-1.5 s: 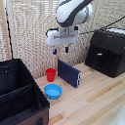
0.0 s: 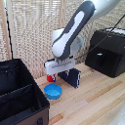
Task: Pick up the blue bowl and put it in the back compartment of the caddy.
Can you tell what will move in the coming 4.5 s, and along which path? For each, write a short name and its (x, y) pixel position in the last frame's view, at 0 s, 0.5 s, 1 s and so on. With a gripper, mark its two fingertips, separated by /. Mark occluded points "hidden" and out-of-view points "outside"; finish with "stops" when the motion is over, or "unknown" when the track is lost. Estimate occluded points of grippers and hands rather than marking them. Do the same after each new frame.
blue bowl: (53, 92) (53, 92) (53, 92) (51, 89) (50, 81) (47, 65) (36, 52) (22, 51) (7, 60) (10, 86)
gripper: (67, 77)/(57, 80) (65, 88)/(54, 91) (63, 93)/(55, 96) (60, 93)/(59, 93) (60, 79)/(59, 79) (58, 62)/(58, 62) (46, 51)/(45, 51) (32, 49)/(32, 49) (17, 59)/(17, 59) (13, 65)/(11, 66)

